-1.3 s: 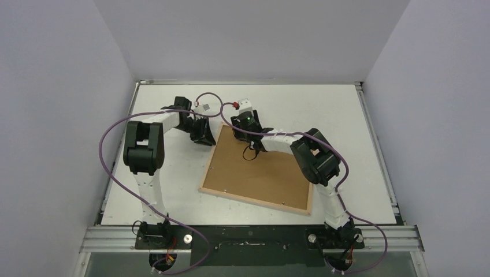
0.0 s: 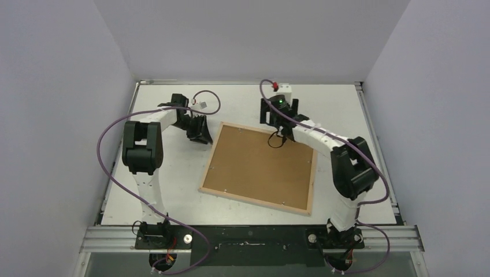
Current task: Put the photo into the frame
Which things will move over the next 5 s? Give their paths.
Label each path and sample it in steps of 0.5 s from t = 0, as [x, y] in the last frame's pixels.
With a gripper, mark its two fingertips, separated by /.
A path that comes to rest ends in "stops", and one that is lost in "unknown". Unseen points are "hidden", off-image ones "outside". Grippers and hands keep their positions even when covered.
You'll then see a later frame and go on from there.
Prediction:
wooden picture frame with photo: [263, 165] [263, 165] [263, 165] [262, 163] [245, 139] [246, 144] [246, 148] [242, 150] [240, 146] [237, 138] [235, 133]
robot's left gripper: [208, 142]/[212, 142] [208, 145]/[214, 144] [214, 147]/[219, 147] [214, 145]/[216, 146] [207, 99]/[210, 102] [208, 108]/[210, 110] [208, 107]/[210, 109] [207, 106]/[209, 108] [199, 85]/[207, 93] [185, 95]/[196, 101] [160, 97]/[172, 97]
robot's right gripper: [266, 116]/[287, 116] [301, 149]/[322, 155] [300, 138]/[320, 146] [298, 129]/[318, 137] [276, 115]/[293, 117] [261, 111]/[267, 111] [255, 112]/[253, 117] [254, 118]/[253, 119] [254, 113]/[253, 115] [249, 102]/[251, 103] [243, 96]/[247, 94]

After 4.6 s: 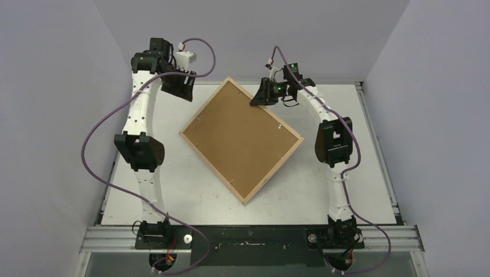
wooden picture frame with photo: [237, 136] [235, 132] [233, 132] [235, 134] [244, 142] [244, 150] stops
robot's left gripper: [180, 96]/[191, 100] [157, 97]/[169, 97] [152, 97]/[163, 97] [152, 99]/[162, 98] [150, 104]/[160, 102] [153, 108]/[162, 106] [153, 112]/[165, 110] [154, 115]/[166, 112] [163, 138]/[179, 136] [167, 145]/[185, 145] [166, 139]/[185, 139]
robot's right gripper: [250, 104]/[253, 105] [239, 95]/[244, 92] [222, 100]/[225, 94] [223, 107]/[224, 101] [217, 155]/[218, 149] [217, 174]/[218, 167] [215, 174]/[221, 156] [214, 183]/[221, 162] [277, 121]/[297, 119] [329, 140]/[348, 150] [335, 147]/[354, 159]

